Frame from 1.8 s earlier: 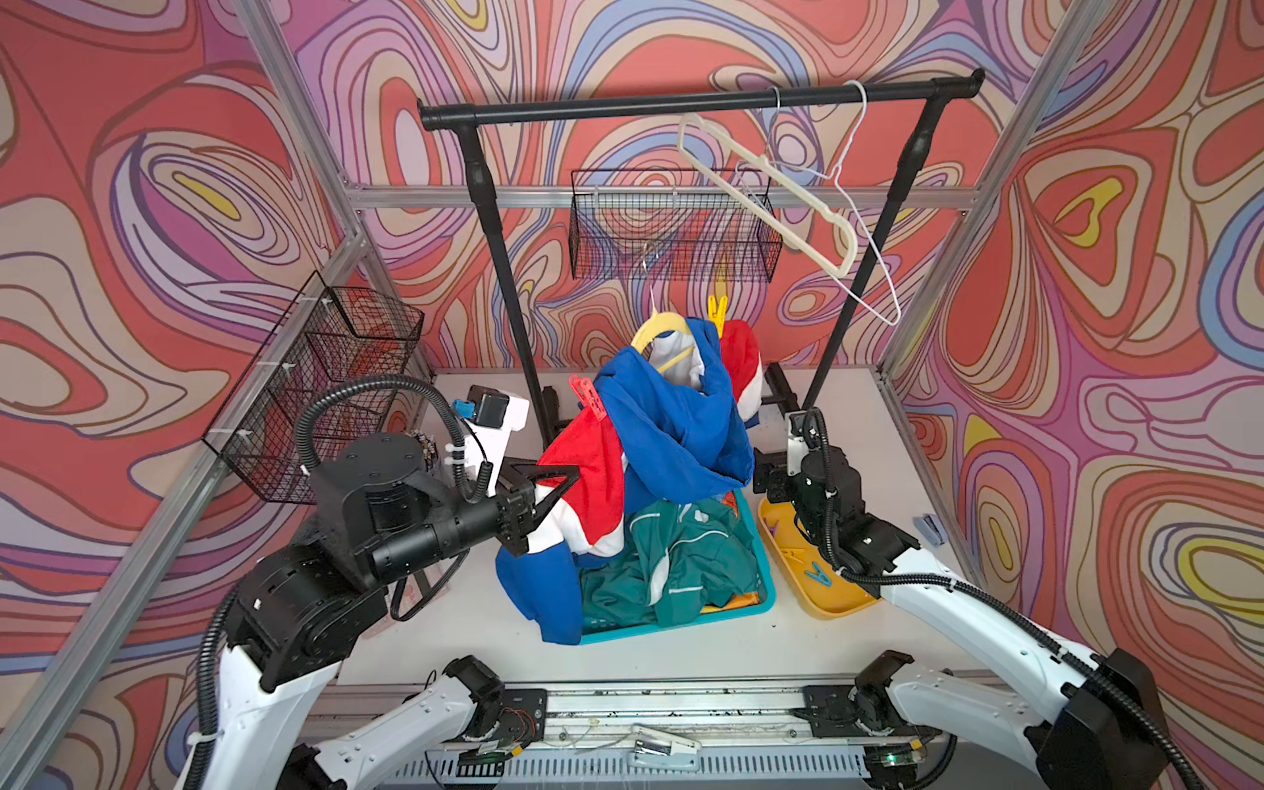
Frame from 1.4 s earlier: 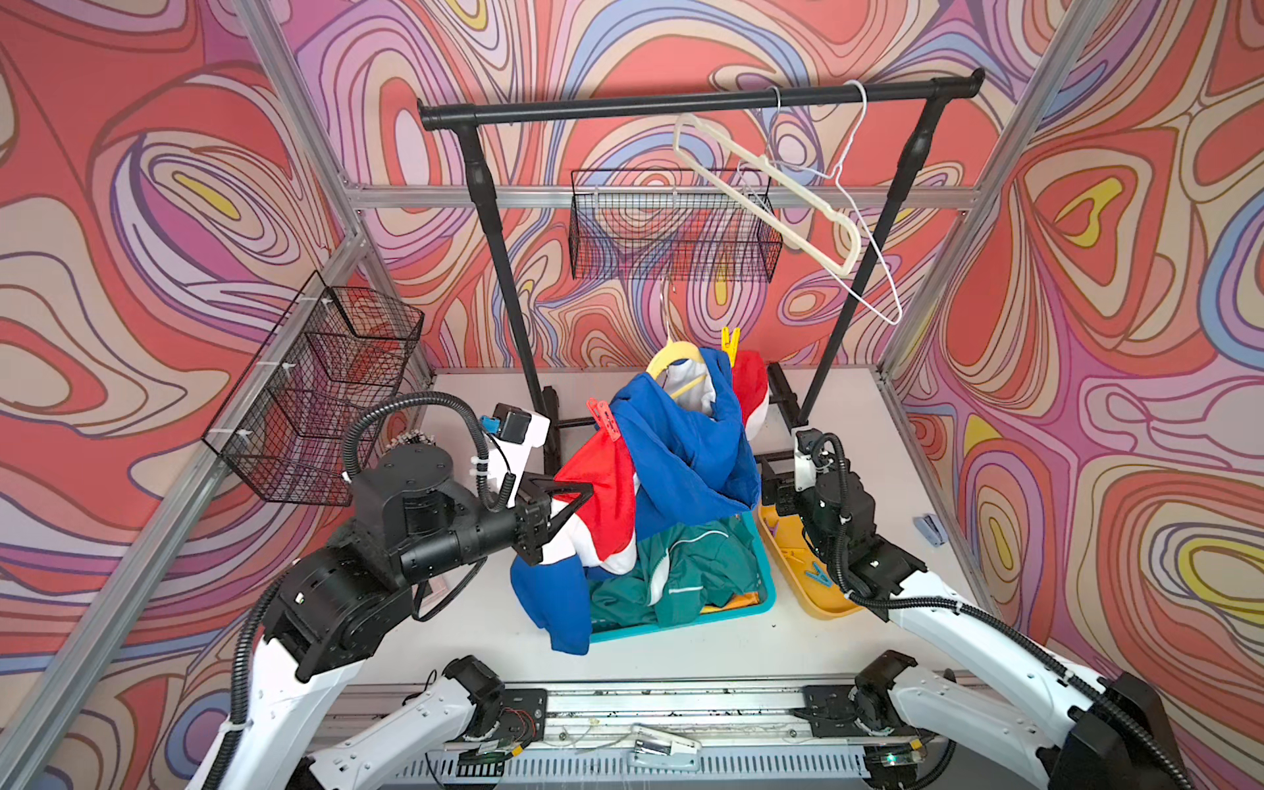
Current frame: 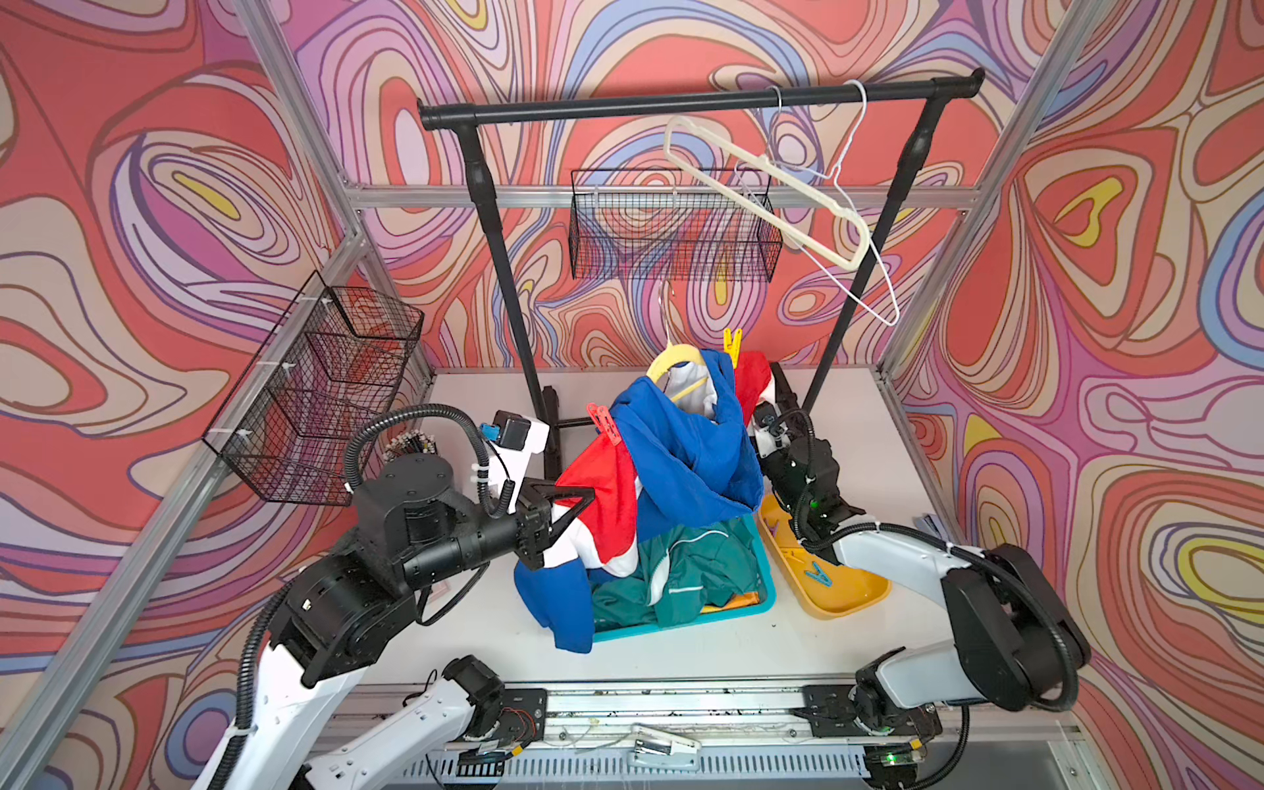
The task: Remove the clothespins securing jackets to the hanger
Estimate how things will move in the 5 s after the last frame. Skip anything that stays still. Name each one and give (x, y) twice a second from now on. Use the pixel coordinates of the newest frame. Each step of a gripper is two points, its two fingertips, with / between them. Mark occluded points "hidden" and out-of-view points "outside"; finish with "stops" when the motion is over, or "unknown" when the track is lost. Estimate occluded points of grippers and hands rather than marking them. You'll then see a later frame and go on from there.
blue, red and white jacket: (650, 486) (662, 490) (662, 508) (666, 504) (671, 513) (675, 511) (671, 515) stops
yellow hanger: (670, 399) (681, 417) (687, 448) (679, 442) (681, 454) (713, 485) (721, 492) (731, 495) (738, 496) stops
yellow clothespin: (733, 348) (737, 369) (741, 403) (723, 387) (719, 401) (763, 426) (774, 434) (783, 438) stops
red clothespin: (604, 423) (624, 431) (630, 462) (624, 464) (630, 488) (665, 516) (679, 529) (697, 539) (707, 542) stops
robot's left gripper: (592, 491)/(594, 492) (607, 488)/(609, 490) (605, 507)/(607, 509) (606, 514)/(608, 516) (608, 532)/(610, 534) (633, 554)/(635, 557) (640, 555)/(642, 558) (651, 558)/(653, 561) (656, 557)/(658, 559) stops
robot's right gripper: (750, 421)/(750, 421) (734, 454)/(734, 454) (728, 504)/(728, 504) (730, 487)/(764, 483) (774, 448)/(810, 451) (773, 415)/(803, 426) (782, 418)/(803, 431) (785, 423)/(800, 435) (791, 430)/(799, 438) (799, 427)/(807, 436) (801, 427)/(806, 432)

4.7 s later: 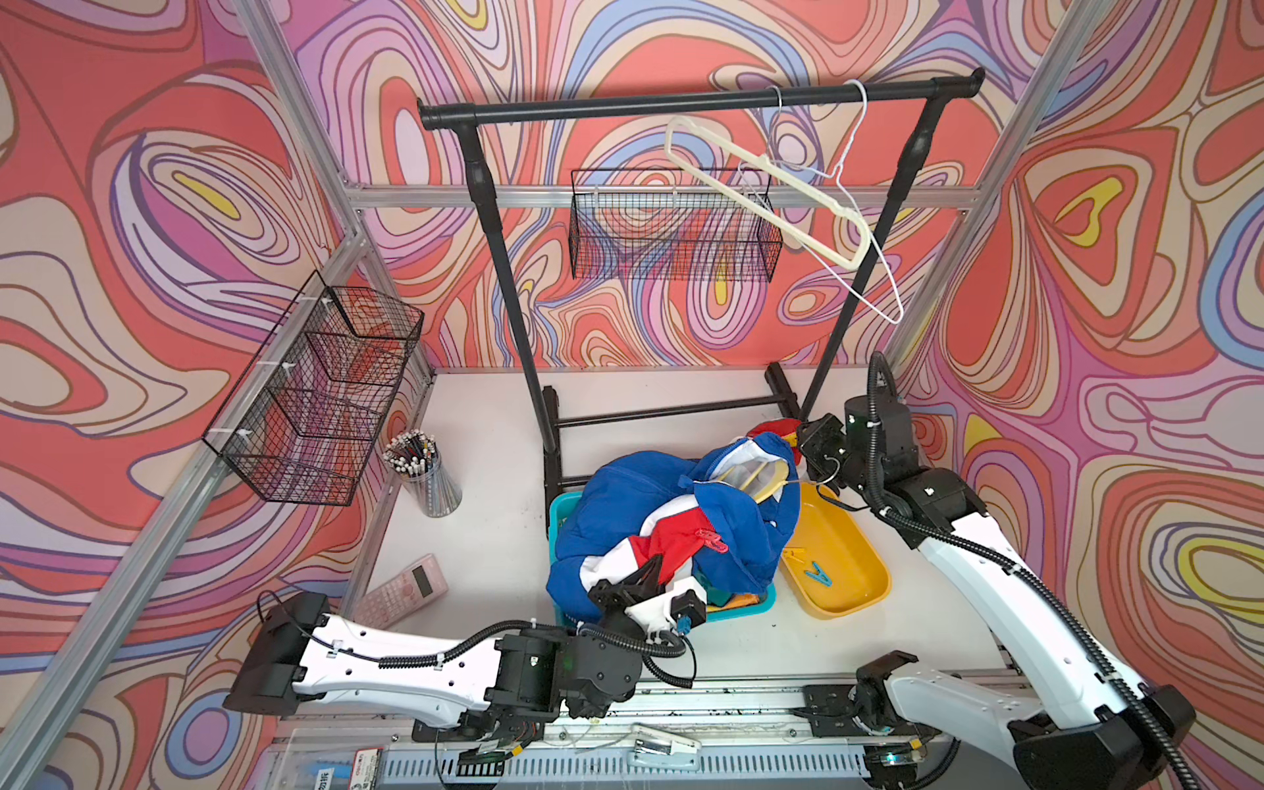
yellow hanger: (745, 498) (745, 498) (742, 495) (741, 493) (739, 491) (723, 480) (721, 478) (718, 475) stops
yellow clothespin: (792, 440) (792, 440) (810, 445) hidden (800, 545) stops
red clothespin: (715, 543) (715, 543) (712, 543) (710, 543) (707, 541) (683, 517) (682, 512) (680, 508) (677, 499) stops
robot's left gripper: (662, 556)/(664, 558) (661, 558)/(663, 560) (659, 559)/(661, 561) (656, 557)/(658, 559) (654, 557)/(656, 559) (644, 547)/(646, 549) (650, 548)/(652, 550) (650, 551)/(653, 553) (645, 549)/(648, 551) (620, 512)/(664, 545) (644, 486)/(688, 515)
robot's right gripper: (800, 427)/(808, 435) (803, 428)/(805, 431) (828, 426)/(829, 427) (834, 484)/(835, 484) (819, 506)/(845, 521) (819, 470)/(841, 477) (779, 436)/(798, 432) (723, 438)/(738, 431) (718, 424)/(718, 424) stops

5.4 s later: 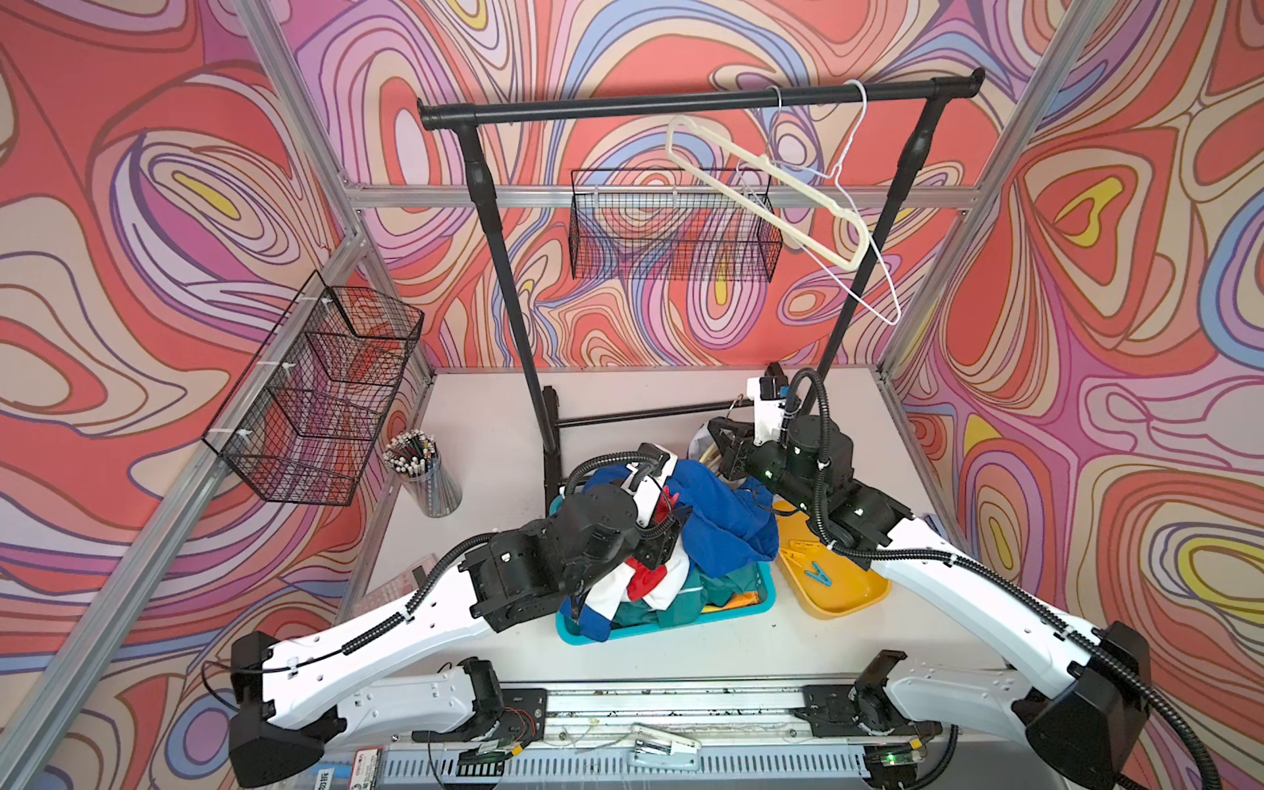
red clothespin: (670, 498) hidden hidden hidden hidden hidden (697, 521) hidden hidden hidden hidden
robot's left gripper: (657, 487)/(690, 509) (668, 485)/(686, 497) (677, 490)/(685, 496) (672, 488)/(693, 500) (679, 493)/(687, 497) (677, 489)/(683, 493) (723, 522)/(729, 529) (795, 588)/(800, 596) (829, 576)/(833, 582) (829, 555)/(851, 585) (815, 560)/(843, 605)

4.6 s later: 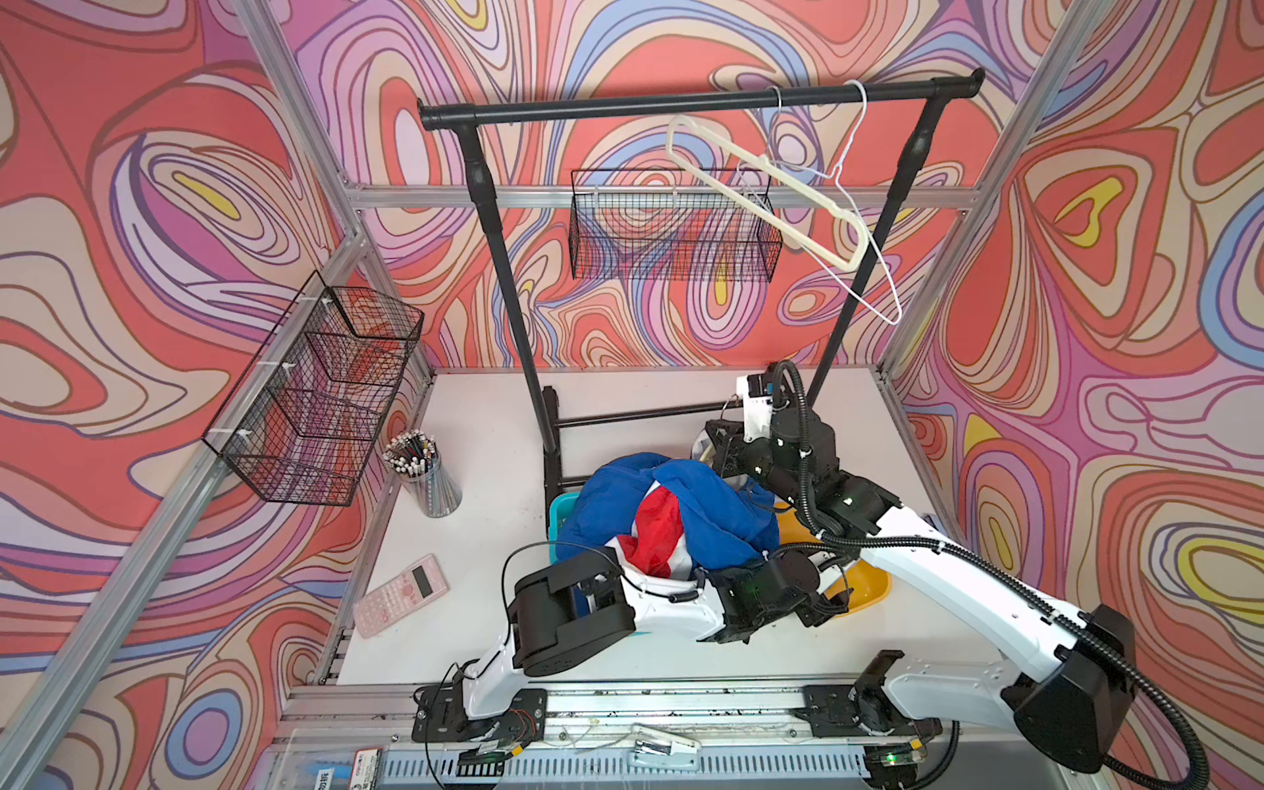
robot's left gripper: (827, 556)/(852, 591) (812, 570)/(840, 618) (719, 528)/(755, 574) (654, 511)/(691, 542) (625, 539)/(659, 565) (615, 559)/(635, 572) (608, 569)/(610, 569) (575, 564)/(576, 565) (561, 579)/(563, 579) (572, 542)/(614, 563) (601, 513)/(638, 533)
robot's right gripper: (706, 425)/(706, 425) (705, 424)/(705, 424) (705, 424)/(705, 424) (706, 423)/(706, 423) (708, 420)/(708, 420) (710, 415)/(710, 415) (717, 410)/(717, 410) (731, 405)/(731, 405) stops

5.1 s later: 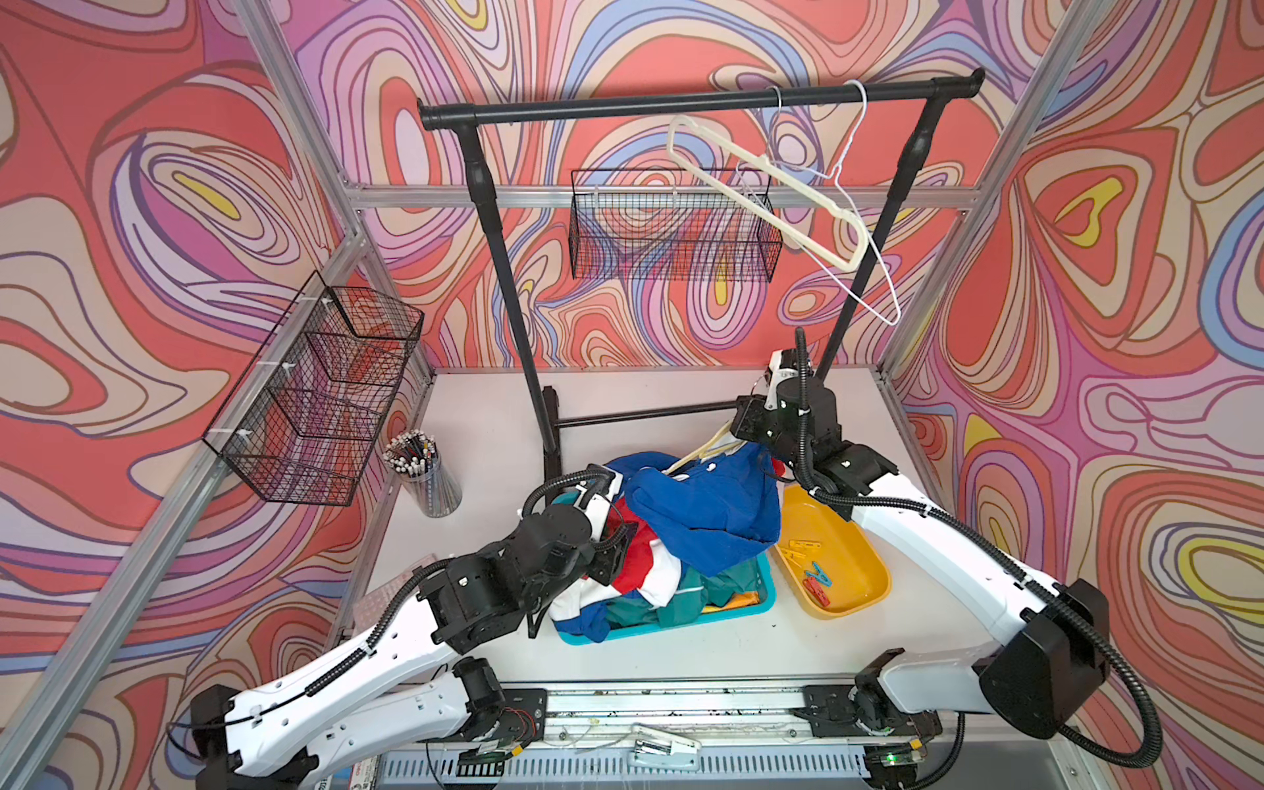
yellow hanger: (713, 454) (711, 456) (706, 458) (704, 456) (702, 453) (695, 452) (678, 459) (667, 461) (666, 449) (629, 416) (595, 397)
robot's left gripper: (609, 511)/(637, 526) (622, 533)/(623, 533) (610, 549)/(611, 549) (610, 526)/(637, 537) (616, 482)/(644, 495) (641, 485)/(643, 487) (602, 486)/(605, 487) (589, 492)/(591, 493) (603, 478)/(606, 480) (551, 448)/(554, 449) (519, 433)/(522, 434)
robot's right gripper: (737, 399)/(737, 399) (736, 400)/(736, 400) (735, 400)/(735, 400) (733, 394)/(733, 394) (729, 393)/(729, 393) (718, 387)/(730, 391) (708, 390)/(741, 392) (700, 400)/(740, 394) (692, 377)/(731, 372) (714, 403)/(758, 398) (704, 453)/(745, 449)

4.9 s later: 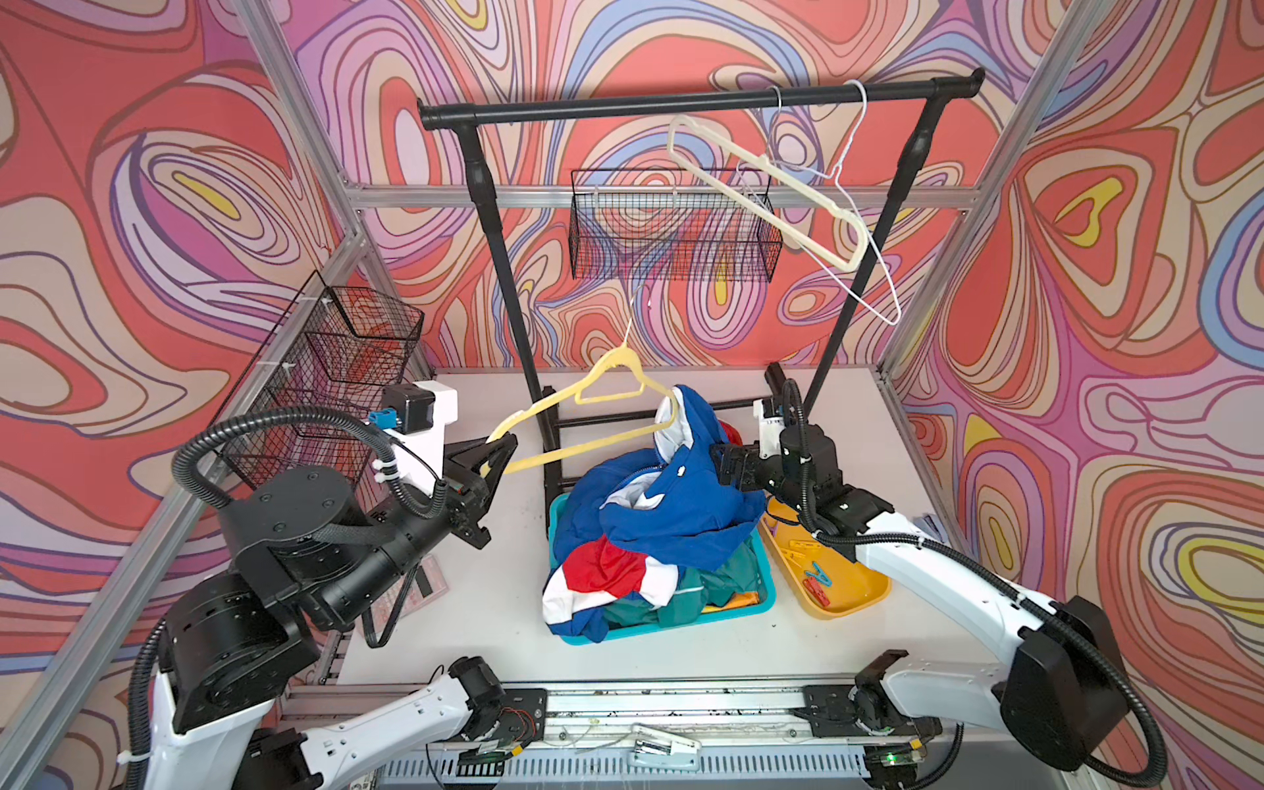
yellow hanger: (594, 407) (596, 359) (598, 312) (589, 245) (598, 217) (593, 199) (596, 237) stops
robot's left gripper: (516, 435)/(519, 437) (507, 431)/(510, 432) (527, 366)/(530, 368) (526, 320)/(530, 321) (568, 288)/(571, 289) (559, 265)/(563, 266) (565, 303)/(568, 304) (540, 345)/(579, 356) (563, 437)/(598, 451) (594, 537)/(615, 545) (611, 580)/(625, 584)
robot's right gripper: (710, 448)/(752, 445) (701, 456)/(735, 452) (702, 459)/(736, 456) (702, 460)/(736, 458) (702, 462)/(735, 459) (704, 464)/(737, 460) (704, 464)/(739, 461) (700, 447)/(739, 442) (699, 432)/(735, 430) (702, 445)/(711, 444) (690, 464)/(690, 464)

